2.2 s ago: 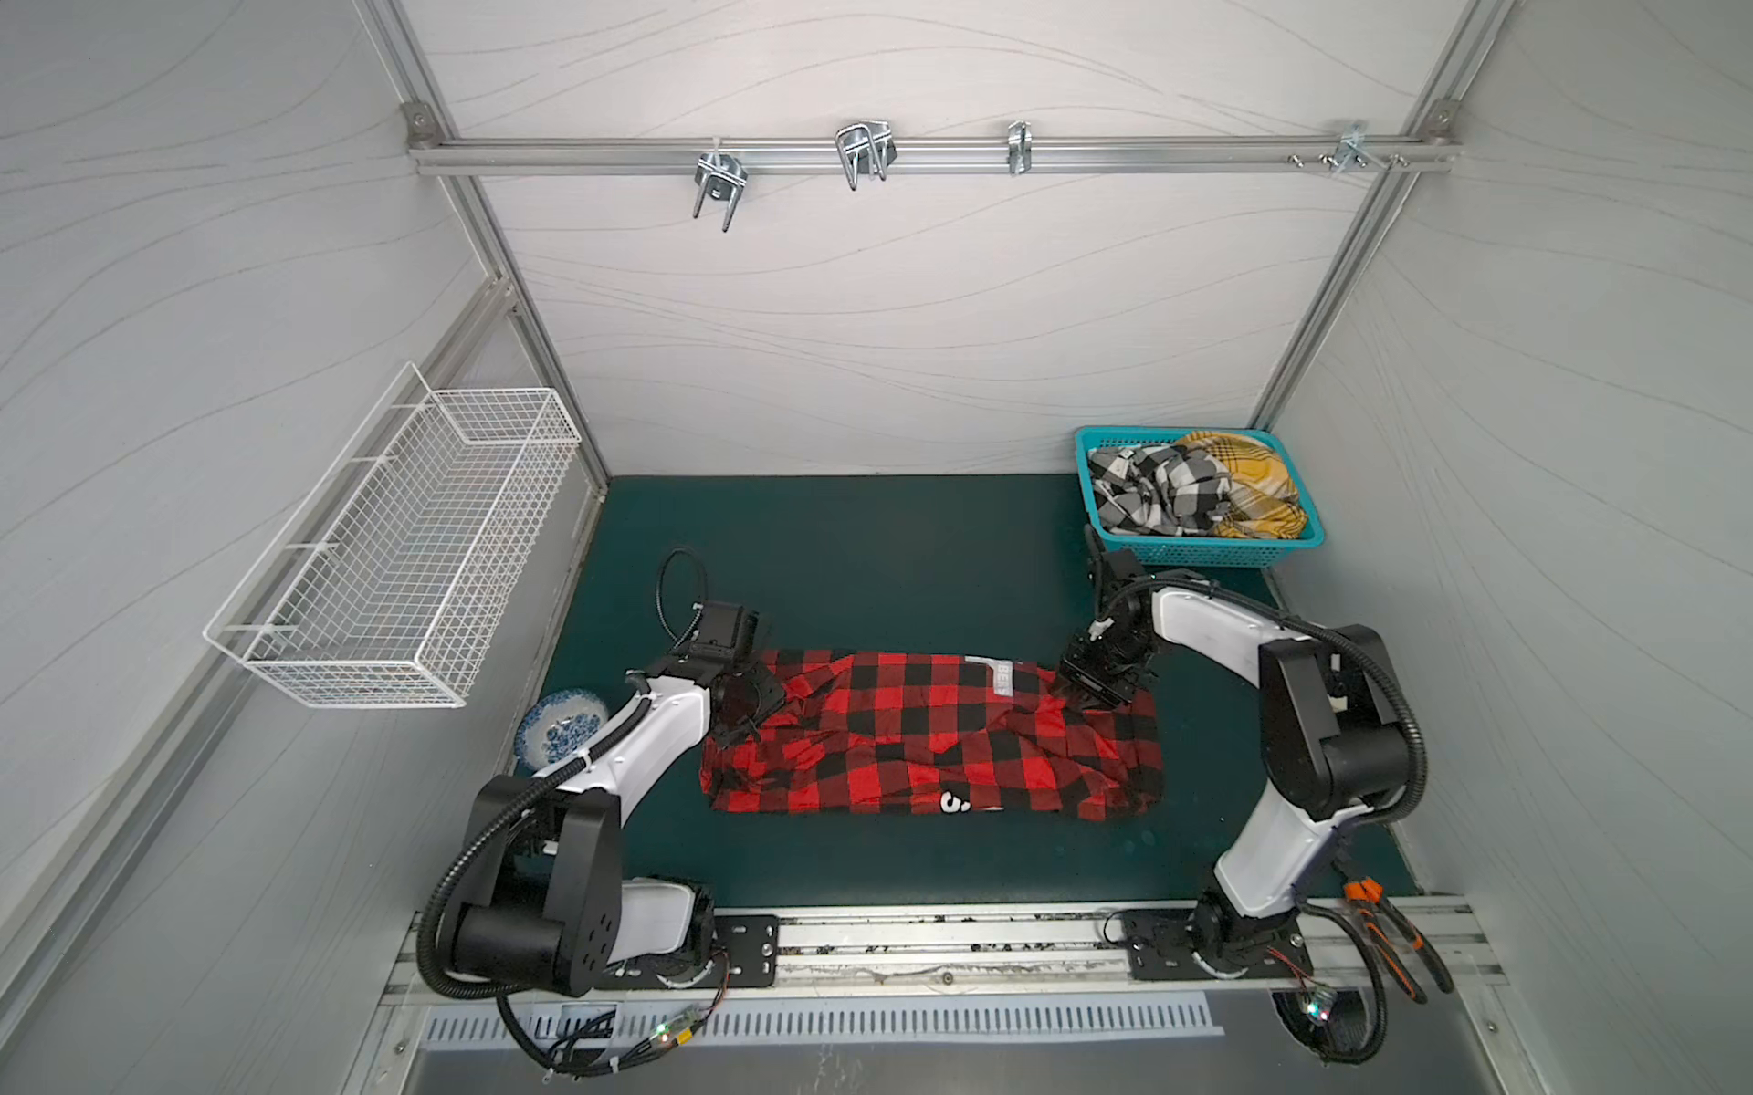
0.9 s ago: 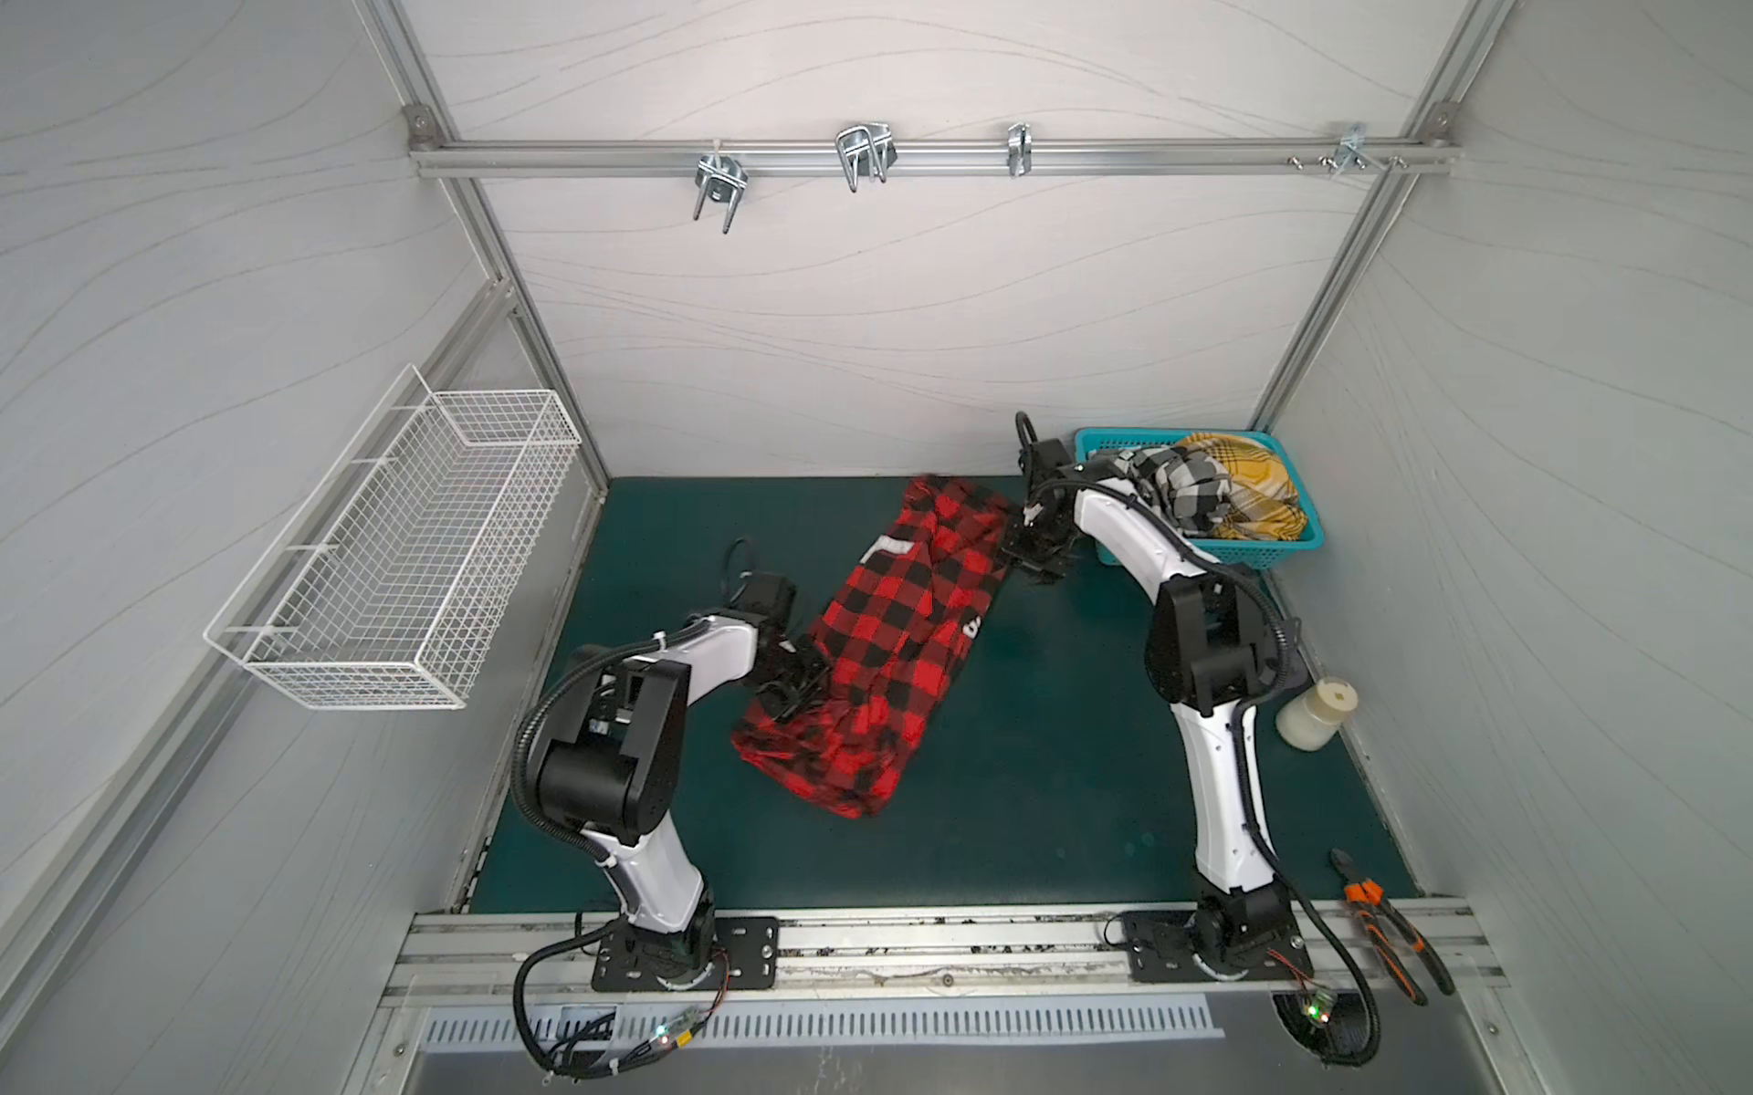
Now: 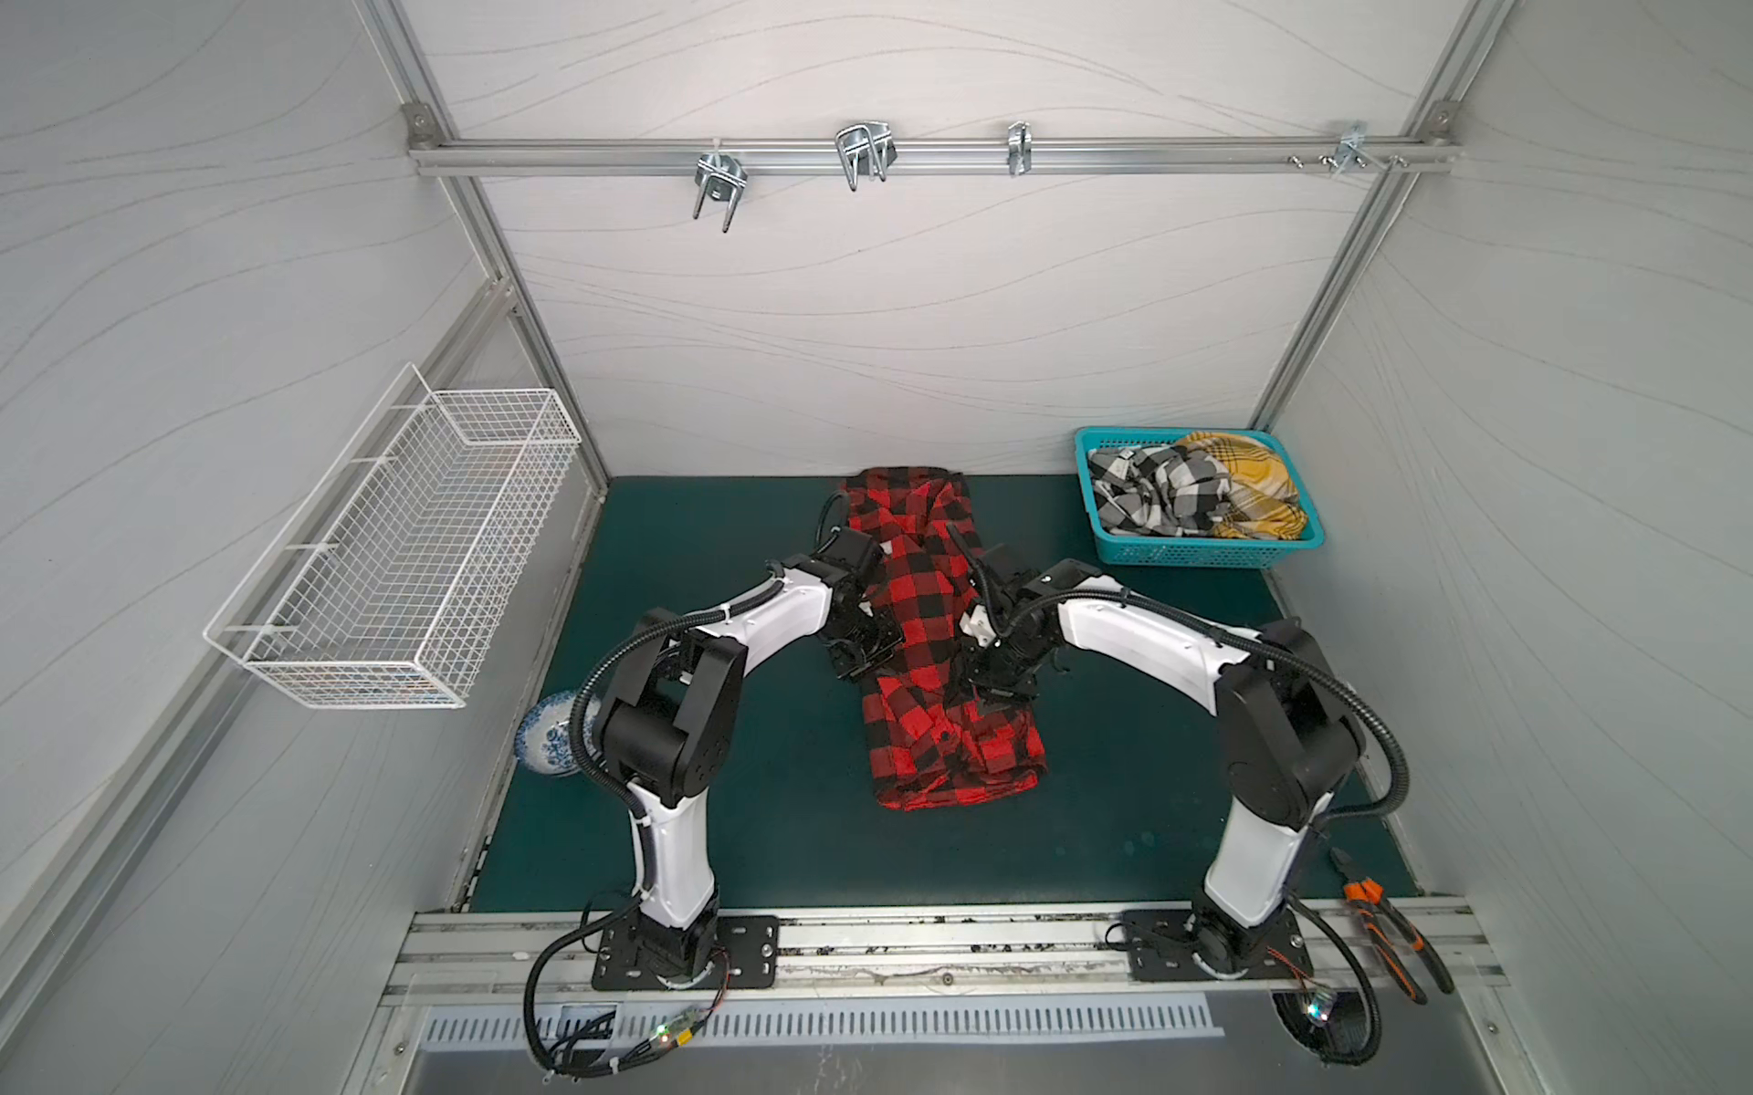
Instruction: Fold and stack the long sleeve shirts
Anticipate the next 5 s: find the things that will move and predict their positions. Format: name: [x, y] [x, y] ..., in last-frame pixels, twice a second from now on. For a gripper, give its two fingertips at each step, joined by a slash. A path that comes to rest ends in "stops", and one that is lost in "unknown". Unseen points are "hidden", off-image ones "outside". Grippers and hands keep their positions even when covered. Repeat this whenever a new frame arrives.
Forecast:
left gripper: [893, 662]/[863, 682] [868, 682]/[841, 698] [833, 731]/[797, 753] [838, 741]/[805, 765] [842, 750]/[813, 776] [849, 760]/[824, 787] [865, 771]/[848, 792] [871, 775]/[857, 794] [868, 774]/[852, 794] stops
right gripper: [953, 693]/[983, 709] [964, 728]/[994, 742] [1033, 679]/[1065, 698] [1035, 705]/[1066, 727] [1037, 732]/[1067, 757] [1035, 756]/[1063, 782] [1020, 769]/[1037, 788] [1011, 775]/[1025, 791] [1011, 771]/[1027, 790] [1022, 759]/[1049, 786] [1021, 763]/[1044, 786]

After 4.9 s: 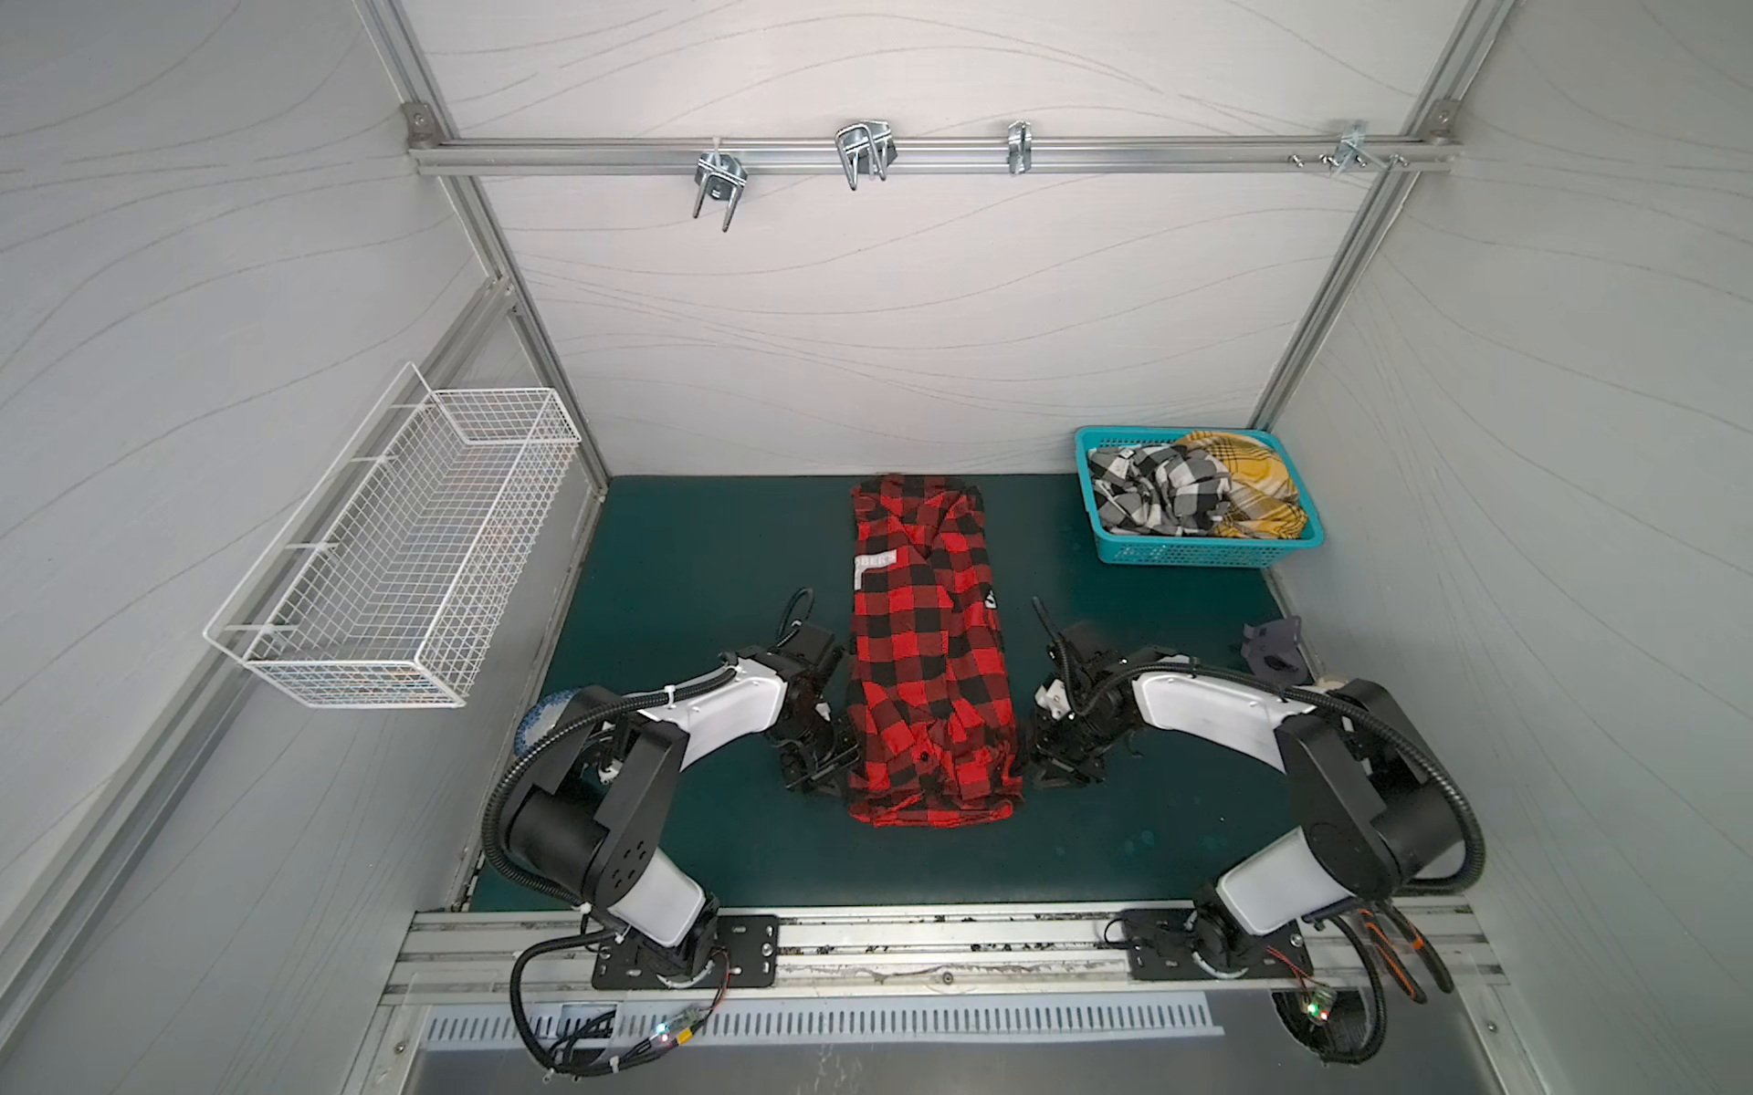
red and black plaid shirt: [929, 654] [929, 654] [929, 654] [931, 684] [931, 635] [931, 613] [931, 613] [924, 668] [925, 702] stops
left gripper: [857, 769]/[833, 794] [874, 775]/[860, 794] [876, 775]/[866, 788] [874, 813]/[866, 824] [874, 712]/[866, 723] [852, 575]/[824, 602] [898, 630]/[870, 651] [873, 709]/[846, 728] [883, 682]/[855, 701] [868, 667]/[841, 688] [915, 698]/[885, 717]
right gripper: [1024, 761]/[1049, 786] [1008, 769]/[1022, 788] [1011, 766]/[1022, 780] [1030, 794]/[1041, 808] [1030, 687]/[1041, 701] [997, 545]/[1024, 572] [975, 617]/[1003, 635] [977, 710]/[1004, 724] [976, 697]/[1003, 710] [975, 678]/[1003, 694] [989, 725]/[1019, 742]

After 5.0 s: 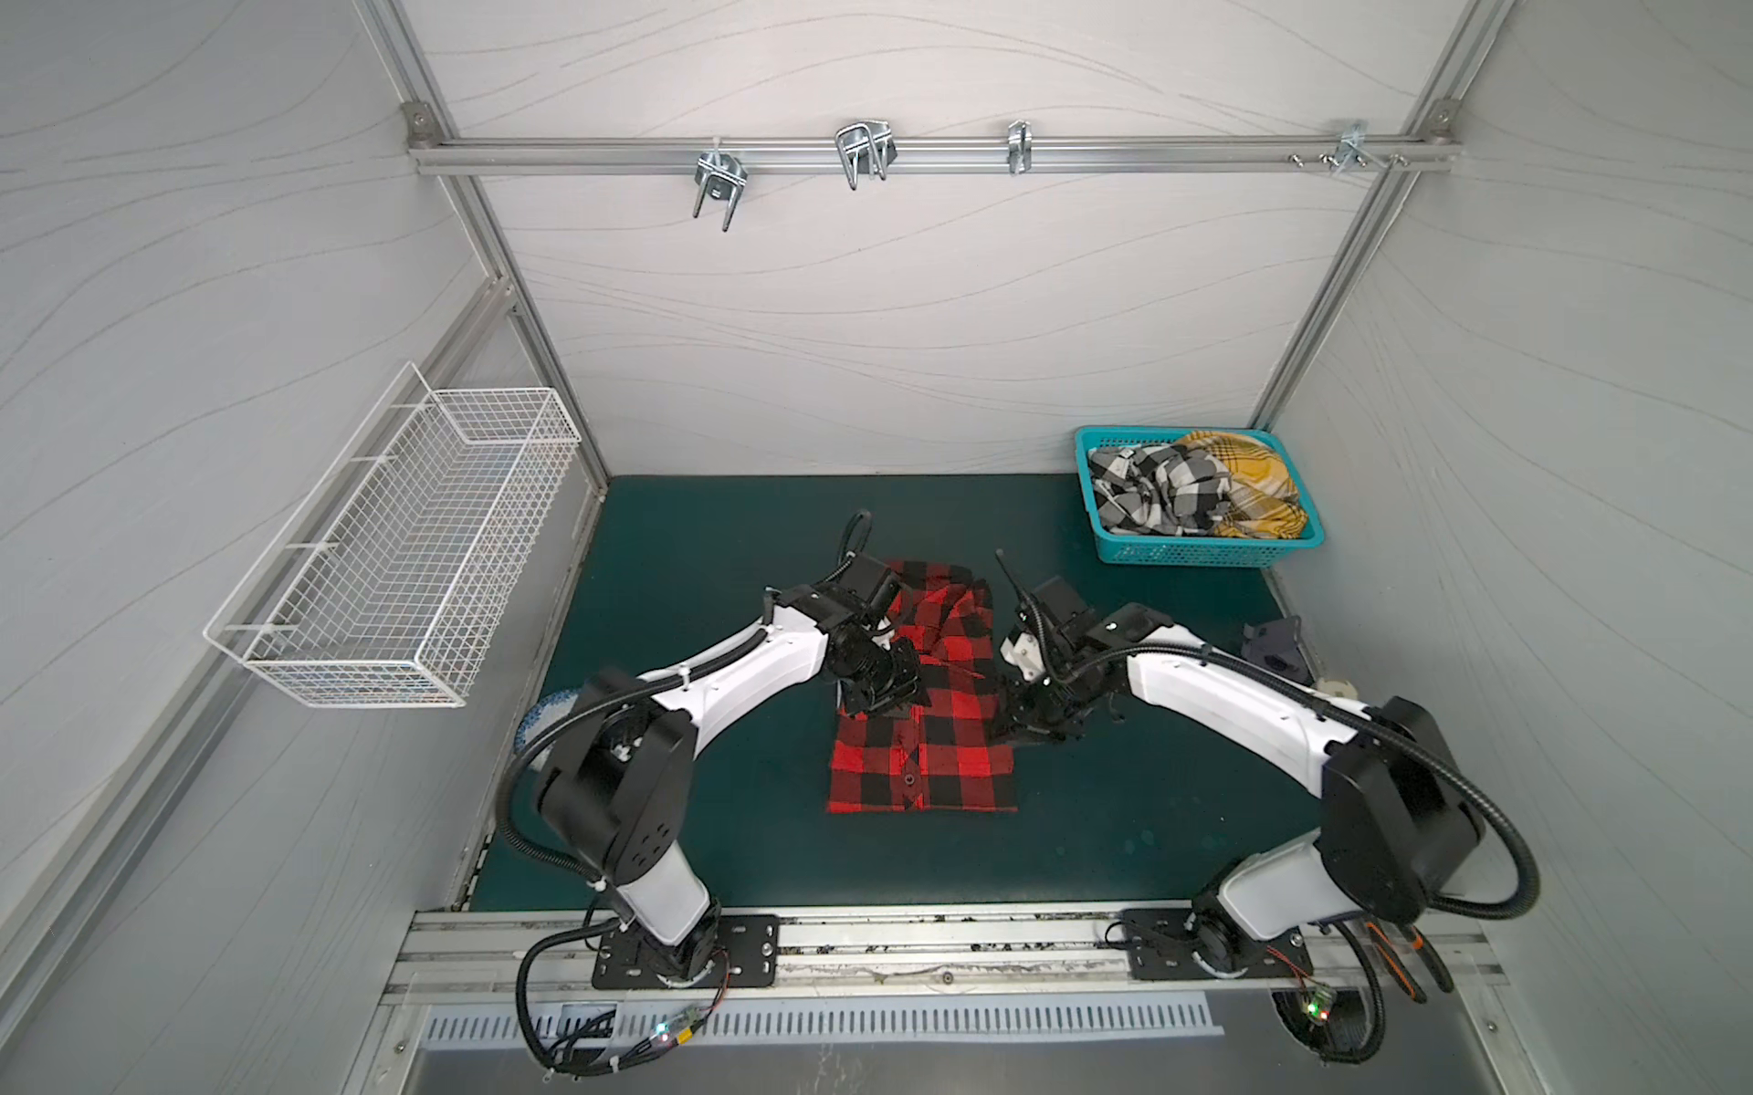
left gripper: [915, 698]/[885, 717] [915, 698]/[883, 719] [844, 739]/[811, 768] [809, 775]/[782, 808] [821, 783]/[798, 816] [829, 786]/[802, 819] [835, 785]/[810, 815] [844, 783]/[820, 813] [849, 779]/[833, 801] [856, 764]/[846, 779] [857, 775]/[849, 788]
right gripper: [989, 725]/[1019, 742] [987, 737]/[1019, 756] [1002, 763]/[1035, 787] [1004, 782]/[1033, 806] [995, 787]/[1020, 808] [994, 788]/[1014, 808] [994, 788]/[1013, 808] [994, 788]/[1013, 808] [998, 790]/[1012, 806] [1006, 786]/[1022, 803] [1027, 791]/[1049, 821]

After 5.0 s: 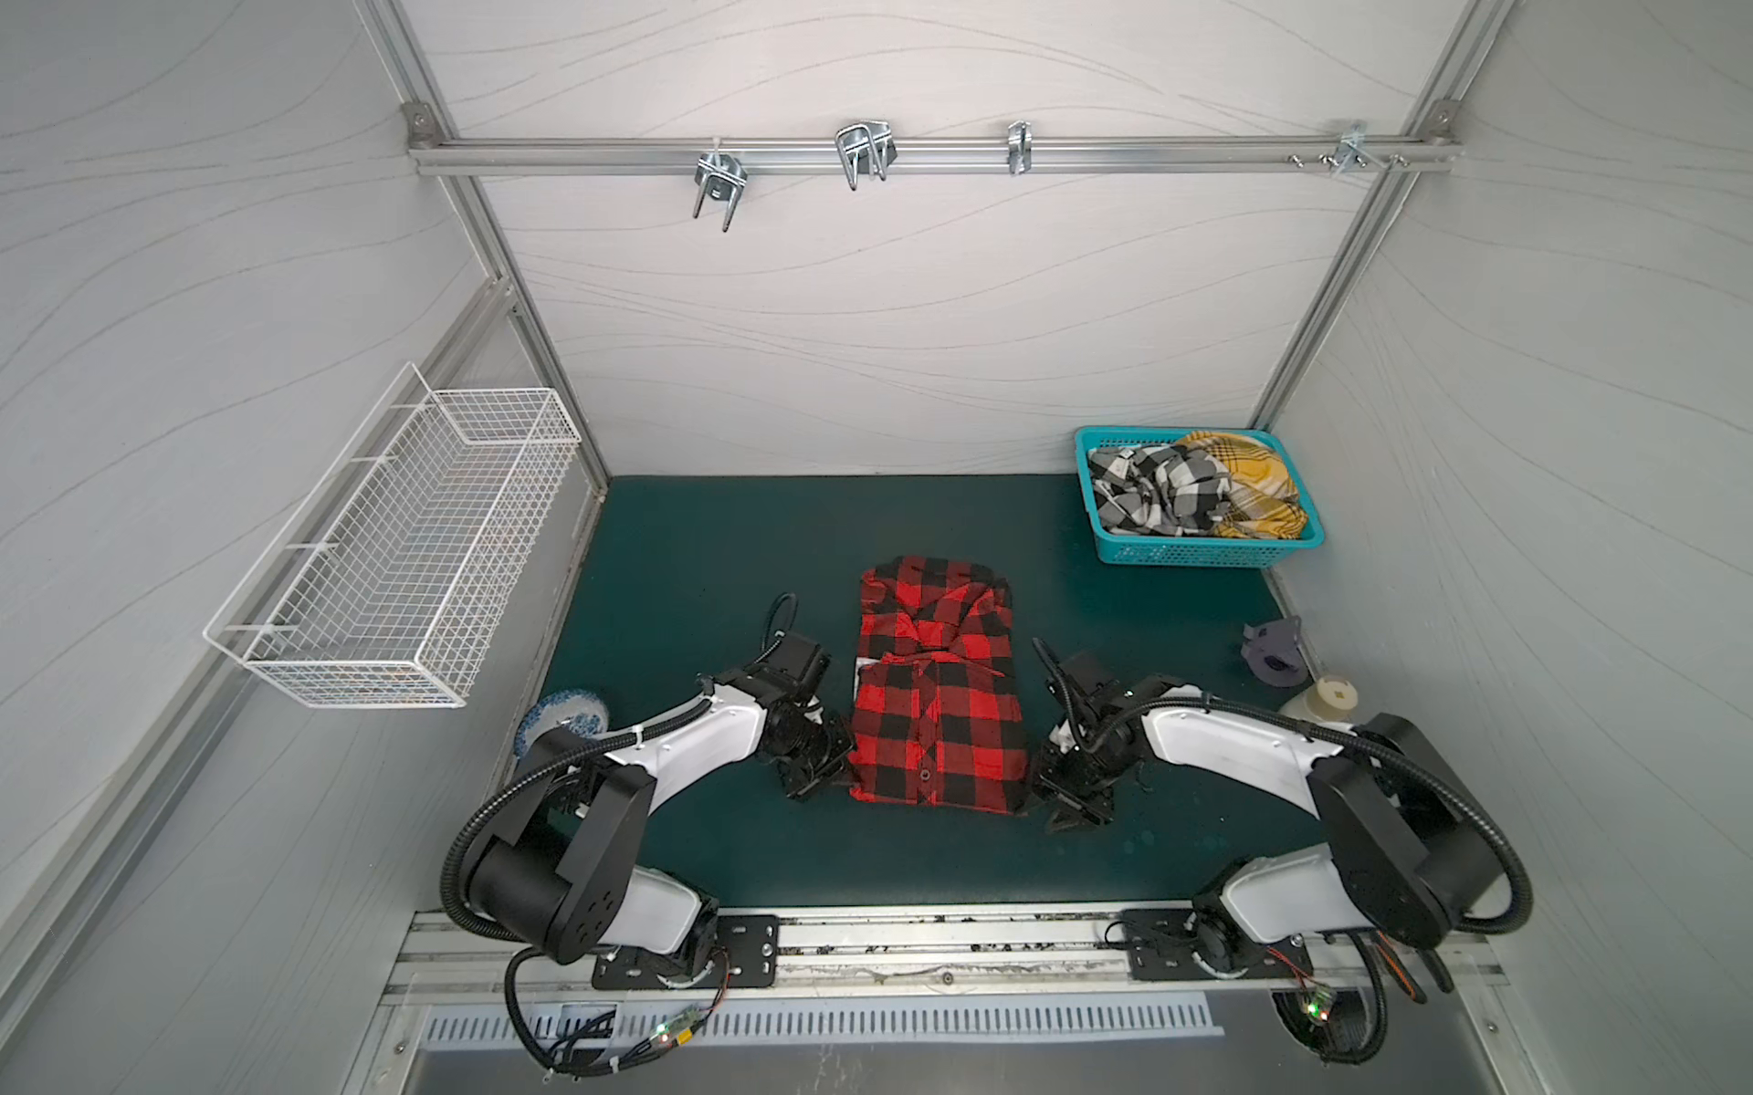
red and black plaid shirt: [937, 687] [929, 693] [920, 690] [927, 701] [942, 734] [939, 727] [939, 743] [941, 684] [938, 616] [937, 602] [938, 658]
left gripper: [857, 775]/[849, 788] [852, 783]/[844, 797] [852, 783]/[844, 797] [852, 789]/[844, 803] [862, 821]/[854, 835] [860, 809]/[851, 822] [855, 826]/[847, 839] [863, 713]/[853, 729] [849, 530]/[829, 557] [895, 552]/[868, 573] [899, 624]/[871, 643]
right gripper: [1027, 791]/[1049, 821] [1008, 794]/[1027, 813] [1003, 783]/[1013, 797] [1025, 783]/[1035, 797] [1048, 812]/[1057, 826] [1044, 785]/[1055, 798] [1049, 811]/[1060, 825] [1041, 703]/[1054, 719] [1000, 535]/[1025, 565] [1000, 549]/[1023, 573] [1006, 627]/[1030, 646]

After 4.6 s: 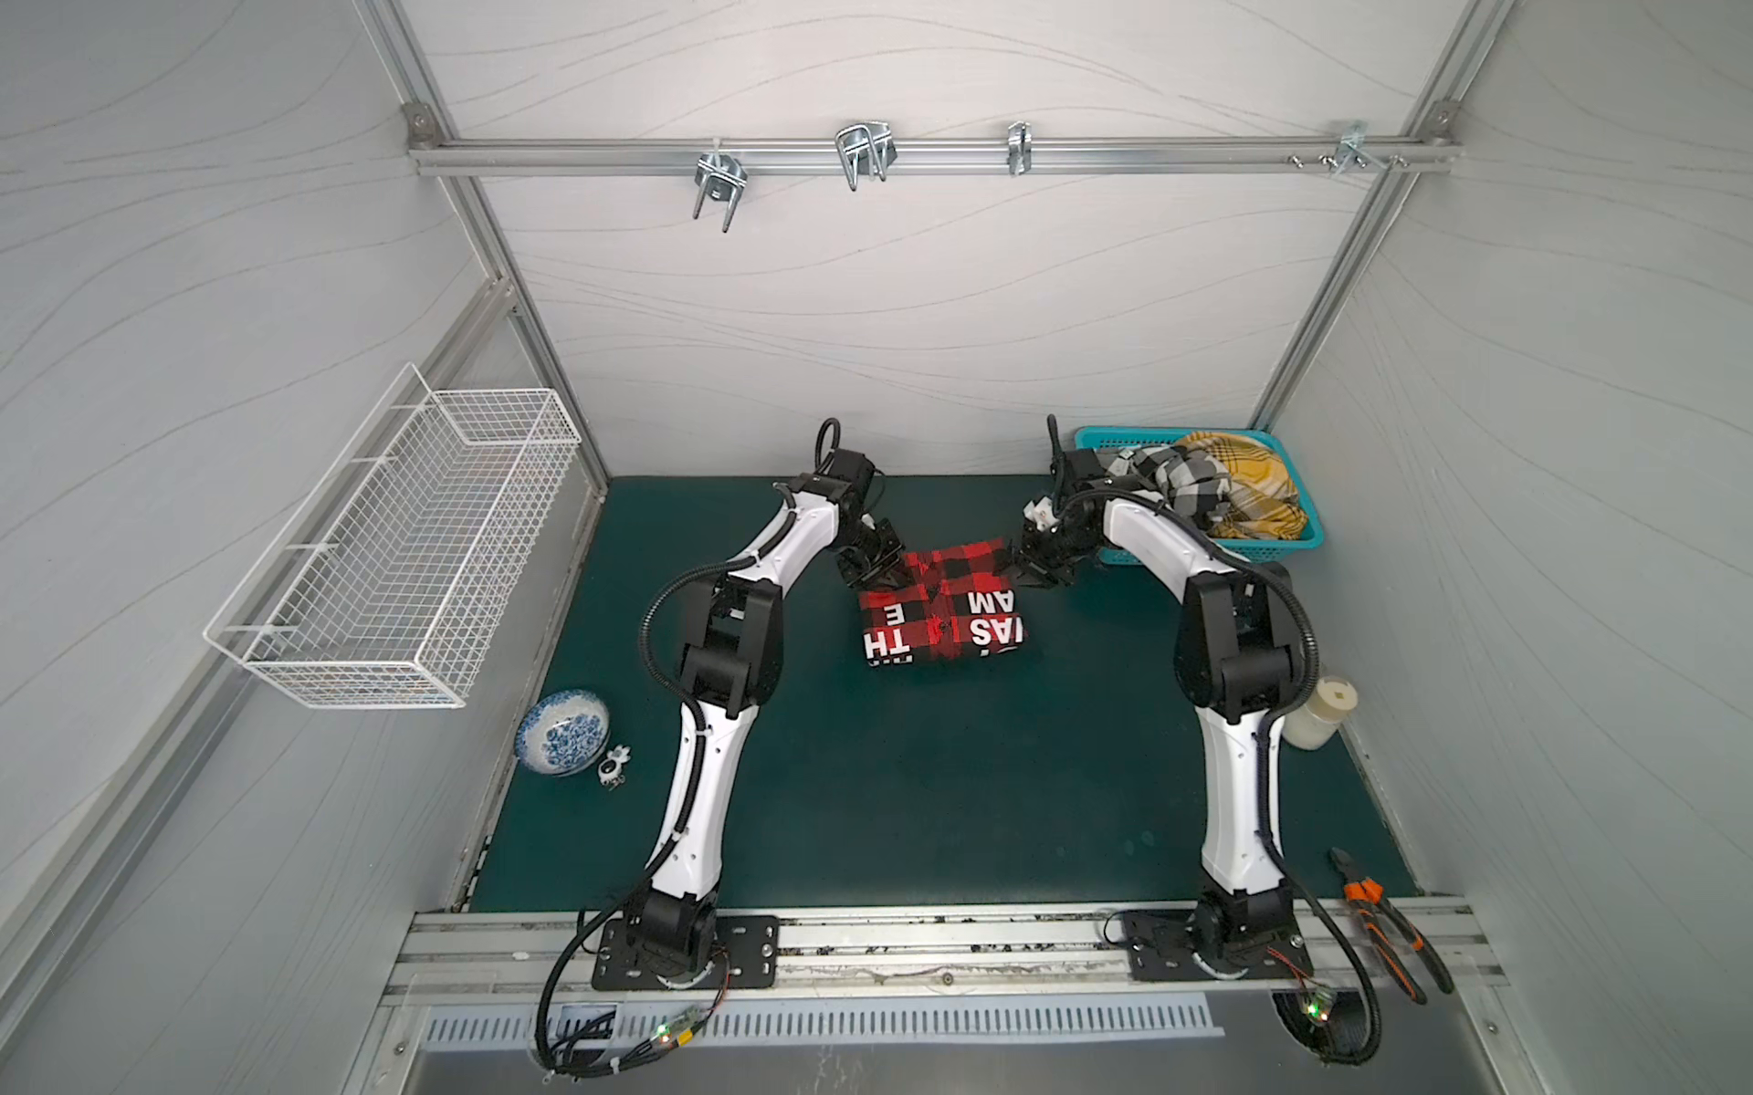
red and black plaid shirt: [937, 602] [939, 679] [939, 721] [939, 723] [941, 712] [942, 700] stops
left gripper: [909, 569]/[882, 589] [895, 644]/[868, 664] [879, 673]/[853, 693] [863, 658]/[845, 675] [864, 652]/[853, 663] [868, 628]/[851, 643] [875, 621]/[843, 644] [903, 694]/[873, 713] [899, 697]/[870, 716] [879, 716]/[853, 735] [864, 688]/[838, 709]
right gripper: [1000, 561]/[1022, 583] [1009, 651]/[1032, 669] [1008, 677]/[1032, 693] [1001, 645]/[1018, 659] [1006, 645]/[1017, 656] [1015, 634]/[1031, 647] [1022, 632]/[1051, 650] [1007, 696]/[1035, 712] [1006, 696]/[1033, 714] [1007, 717]/[1034, 736] [1001, 705]/[1028, 721]

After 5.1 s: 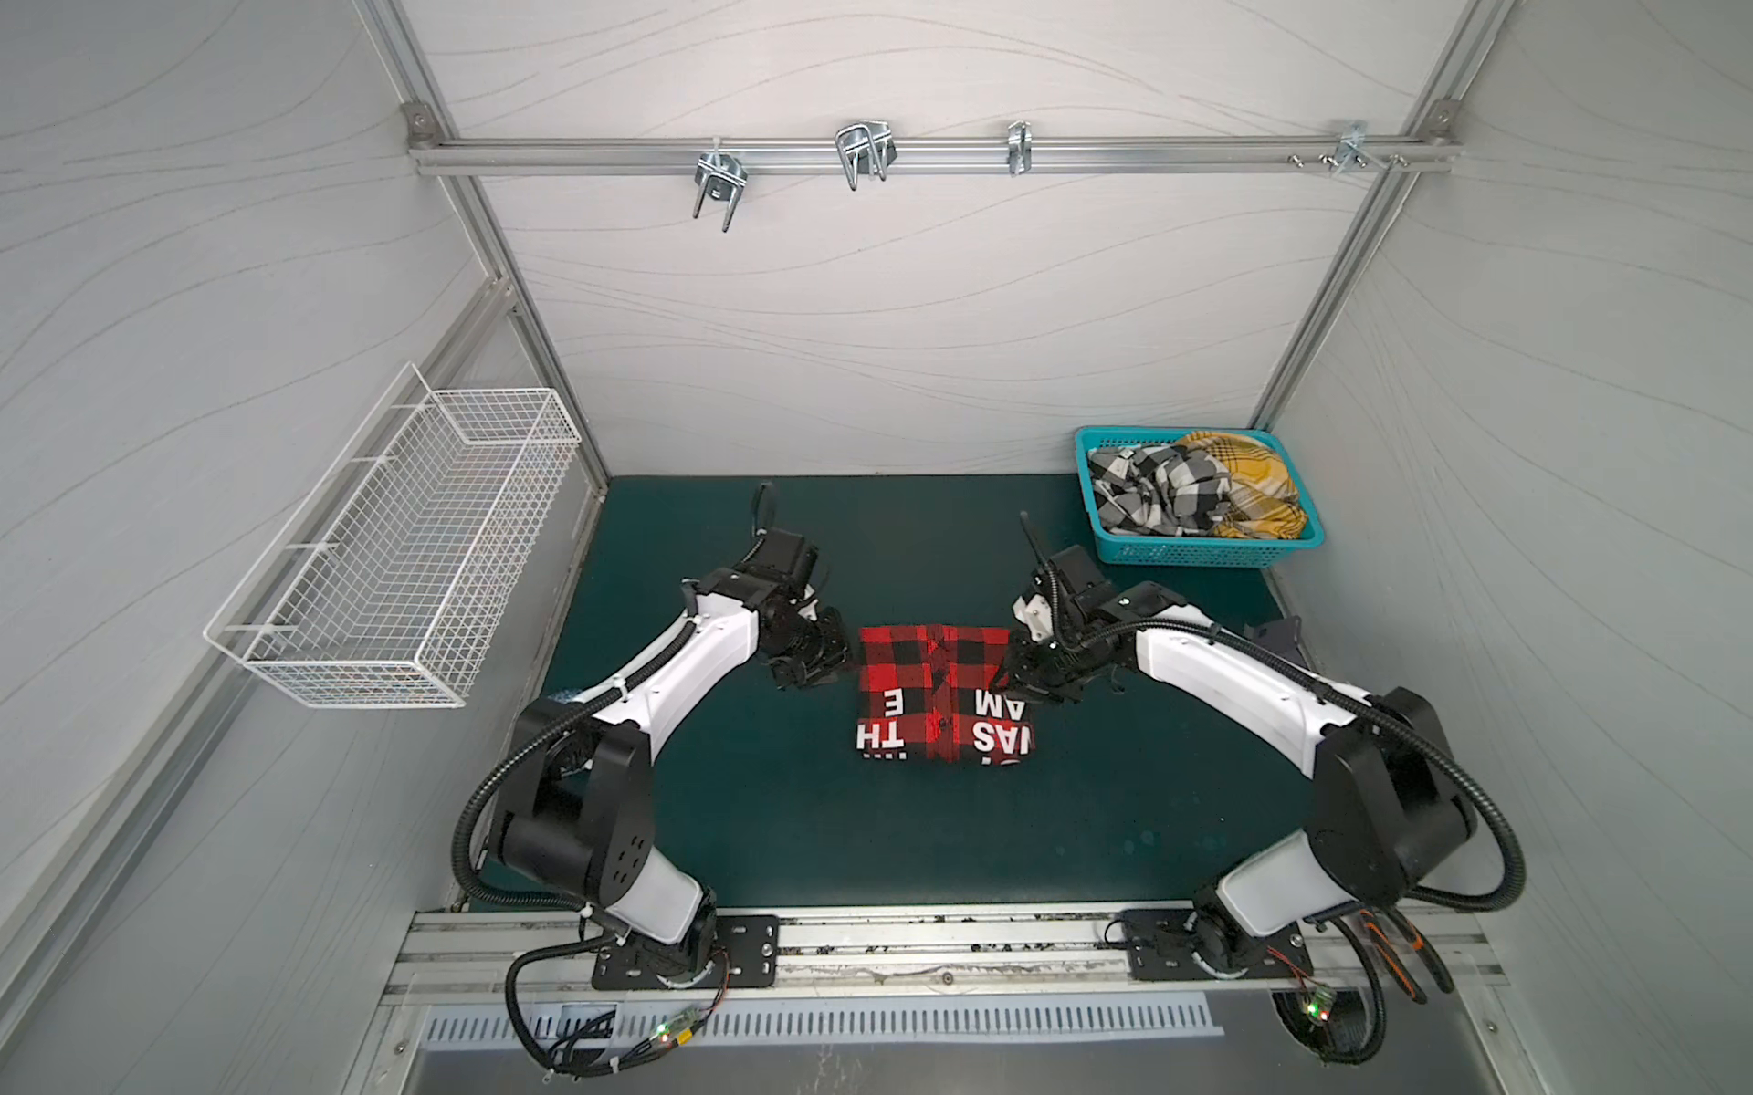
red and black plaid shirt: [942, 695] [942, 689] [942, 687] [942, 687] [943, 687] [946, 683] [950, 678] [890, 671] [776, 652] [775, 667] [859, 707]
left gripper: [849, 665]/[822, 687] [849, 676]/[824, 700] [854, 670]/[831, 702] [863, 659]/[842, 700] [878, 655]/[861, 693] [894, 655]/[875, 682] [898, 648]/[881, 672] [860, 636]/[845, 654] [793, 607]/[781, 619] [874, 627]/[856, 637] [1004, 674]/[973, 687]
right gripper: [997, 684]/[1027, 701] [958, 676]/[988, 692] [975, 677]/[1004, 694] [1006, 684]/[1033, 700] [1011, 693]/[1036, 709] [1016, 690]/[1040, 707] [1028, 679]/[1053, 696] [1041, 682]/[1069, 702] [1052, 699]/[1080, 720] [1071, 717]/[1099, 740] [1072, 730]/[1104, 754]

